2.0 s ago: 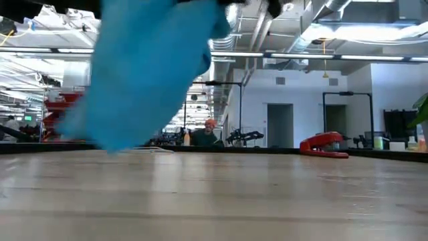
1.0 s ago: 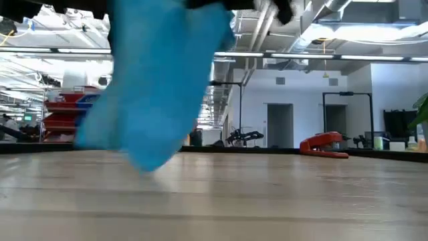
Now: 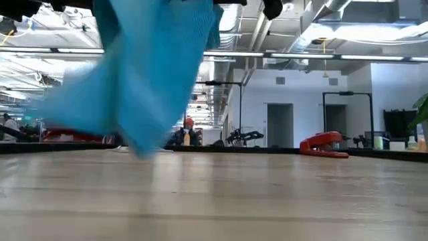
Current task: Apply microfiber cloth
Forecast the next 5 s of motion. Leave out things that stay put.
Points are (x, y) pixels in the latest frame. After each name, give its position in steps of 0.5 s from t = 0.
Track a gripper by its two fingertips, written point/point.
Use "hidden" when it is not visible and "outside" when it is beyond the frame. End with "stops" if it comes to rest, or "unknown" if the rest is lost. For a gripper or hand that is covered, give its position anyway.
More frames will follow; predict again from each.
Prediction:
blue microfiber cloth: (139, 70) (117, 90) (171, 44) (178, 17) (173, 7) (170, 49) (176, 66) (185, 47) (191, 33) (185, 35) (178, 37)
left gripper: (152, 3)/(149, 12) (152, 3)/(149, 12) (154, 3)/(150, 12) (155, 3)/(151, 12) (155, 3)/(152, 13) (155, 3)/(152, 12) (156, 1)/(153, 9) (159, 1)/(155, 6) (160, 0)/(157, 4) (158, 0)/(154, 4) (155, 0)/(152, 4)
right gripper: (167, 0)/(173, 0) (138, 9)/(143, 5) outside outside outside outside outside outside outside outside outside

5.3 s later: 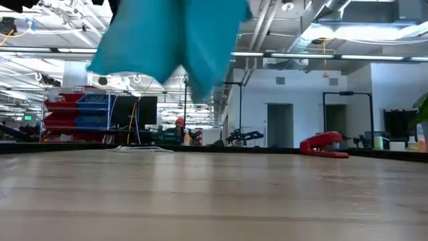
blue microfiber cloth: (174, 38) (174, 44) (175, 50) (169, 54) (165, 50) (170, 55) (164, 81) (138, 86) (132, 66) (186, 77) (210, 111)
smartphone in pink case: hidden hidden hidden (142, 22) (141, 11) (144, 10) hidden hidden hidden hidden (155, 0)
left gripper: (154, 0)/(150, 4) (151, 6)/(147, 12) (148, 11)/(143, 19) (144, 10)/(139, 20) (142, 3)/(137, 11) (143, 1)/(138, 9) outside outside outside outside outside

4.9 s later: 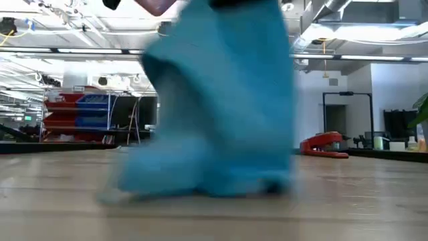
blue microfiber cloth: (214, 107) (194, 129) (174, 150) (162, 163) stops
smartphone in pink case: (159, 0) (136, 1) (113, 1) (97, 2) (103, 8) (124, 19) (153, 43) (177, 70) (163, 65) (130, 52) (101, 49)
left gripper: outside outside outside outside outside outside (137, 31)/(131, 36) (158, 66)/(149, 68) (152, 69)/(144, 69) (122, 59)/(113, 60) (96, 56)/(87, 59)
right gripper: (210, 7)/(215, 3) outside outside outside outside outside (173, 35)/(178, 28) (193, 56)/(197, 48) (187, 52)/(189, 42) (172, 45)/(169, 31) (151, 61)/(144, 48)

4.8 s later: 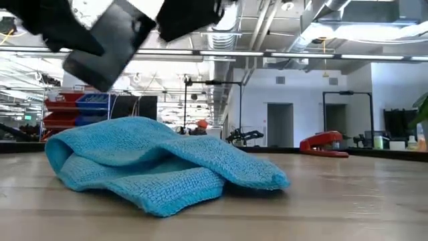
blue microfiber cloth: (163, 165) (163, 165) (167, 171) (109, 73) (112, 54) (113, 52) (110, 32) (108, 37) (112, 42) (113, 43) (141, 102)
smartphone in pink case: (110, 44) (87, 56) (83, 60) hidden hidden hidden (110, 40) (100, 52) (98, 52) hidden (100, 12)
left gripper: (104, 52)/(95, 55) (84, 62)/(76, 66) (80, 65)/(72, 70) (81, 50)/(74, 56) (97, 39)/(90, 46) (101, 38)/(95, 46) (104, 36)/(98, 45) (97, 47)/(92, 56) (96, 46)/(91, 56) (99, 40)/(93, 49) (105, 9)/(98, 22)
right gripper: (163, 40)/(156, 24) (134, 93)/(125, 84) (135, 137)/(135, 130) (116, 29)/(121, 28) (135, 10)/(140, 6) (121, 8)/(126, 4) (108, 6)/(114, 3) (122, 7)/(127, 3) (140, 4)/(145, 1) (147, 0)/(152, 0) (165, 55)/(168, 50)

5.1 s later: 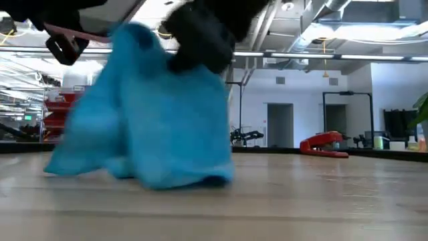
blue microfiber cloth: (149, 116) (107, 97) (90, 83) (80, 69) (115, 64) (218, 76) (256, 105) (259, 135) (259, 132) stops
smartphone in pink case: (100, 12) hidden hidden hidden (110, 1) (104, 26) (102, 91) (94, 136) (82, 153) (72, 167) (72, 167)
left gripper: (107, 1)/(99, 15) (97, 3)/(90, 13) (99, 3)/(93, 13) (98, 1)/(92, 9) (106, 0)/(100, 7) (106, 25)/(99, 30) (105, 85)/(97, 94) (102, 104)/(92, 111) (95, 62)/(83, 67) (94, 30)/(81, 34) (114, 39)/(107, 42)
right gripper: (170, 68)/(173, 63) (130, 0)/(137, 0) (122, 10)/(128, 7) (114, 5)/(120, 4) (153, 13)/(159, 10) (217, 19)/(223, 17) (251, 66)/(258, 64) (249, 111)/(257, 108) outside outside outside

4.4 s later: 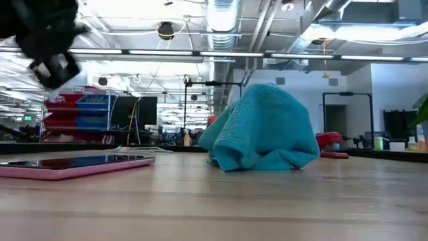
left gripper: (90, 29)/(76, 32) (110, 37)/(101, 40) (130, 46)/(127, 49) (115, 10)/(113, 14) (114, 24)/(112, 27) (112, 46)/(111, 49) (113, 52)/(111, 55) stops
right gripper: outside outside (361, 12)/(364, 10) (355, 32)/(357, 29) (344, 58)/(346, 54) stops

